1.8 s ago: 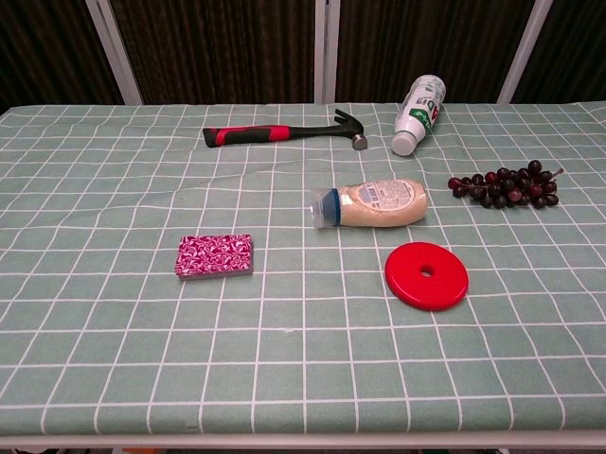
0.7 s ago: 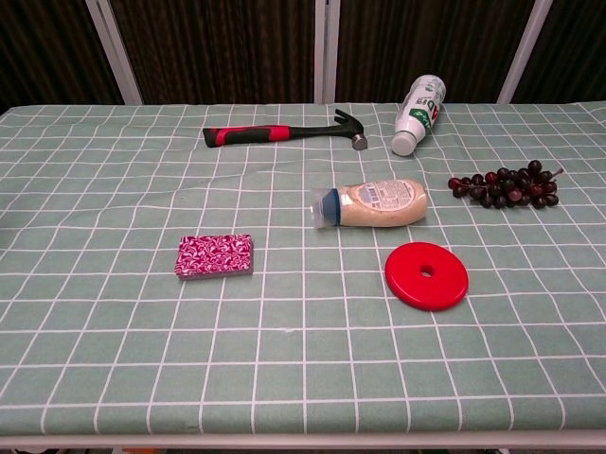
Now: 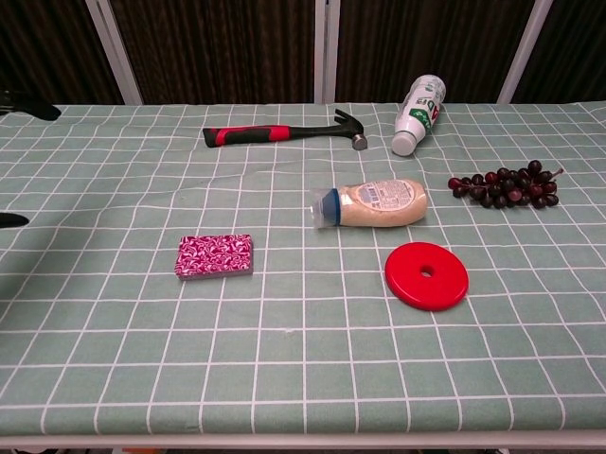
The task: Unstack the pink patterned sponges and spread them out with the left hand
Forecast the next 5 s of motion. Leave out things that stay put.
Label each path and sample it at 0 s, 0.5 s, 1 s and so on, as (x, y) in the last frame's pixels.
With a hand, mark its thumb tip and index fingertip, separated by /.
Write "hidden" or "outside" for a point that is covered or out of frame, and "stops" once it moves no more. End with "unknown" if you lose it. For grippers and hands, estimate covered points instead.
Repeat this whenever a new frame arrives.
left robot hand: (27, 221)/(60, 113) (98, 237)/(134, 134) (160, 254)/(197, 158) (197, 280)/(230, 190) (205, 286)/(235, 204) (207, 285)/(235, 208) (213, 280)/(237, 211) (220, 277)/(241, 212) (221, 280)/(242, 217) (221, 274)/(241, 219) (221, 271)/(239, 219)

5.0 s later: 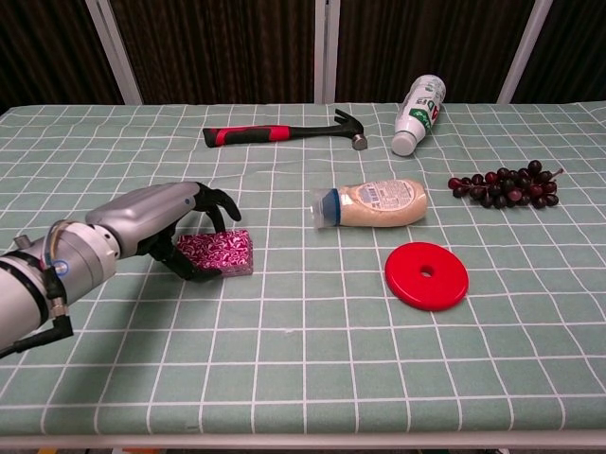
pink patterned sponge: (212, 251) (203, 244) (161, 223) (135, 213) stops
left robot hand: (221, 271)/(239, 219) (210, 265)/(229, 212) (169, 242)/(186, 194) (144, 226)/(159, 178) (154, 222)/(171, 171) (184, 233)/(204, 176) (208, 261)/(228, 199) (217, 274)/(236, 212) (221, 282)/(240, 222) stops

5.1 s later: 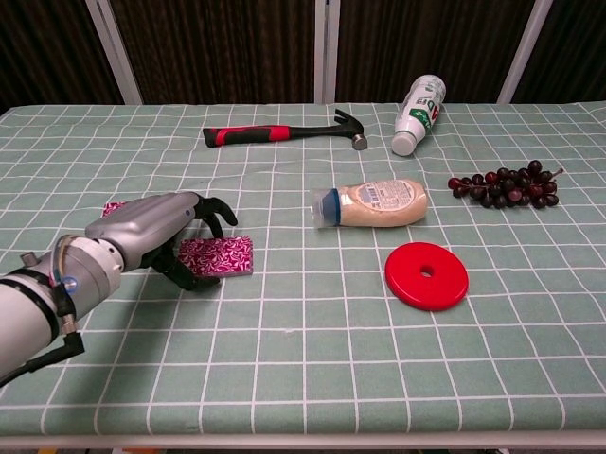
pink patterned sponge: (214, 257) (214, 256) (212, 253) (208, 246) (204, 212) (211, 200) (222, 209) stops
left robot hand: (219, 280)/(236, 224) (220, 276)/(234, 224) (219, 272)/(232, 223) (213, 266)/(227, 216) (210, 231)/(223, 183) (217, 217)/(228, 173) (223, 208)/(235, 160) (192, 203)/(205, 146) (74, 203)/(87, 135) outside outside

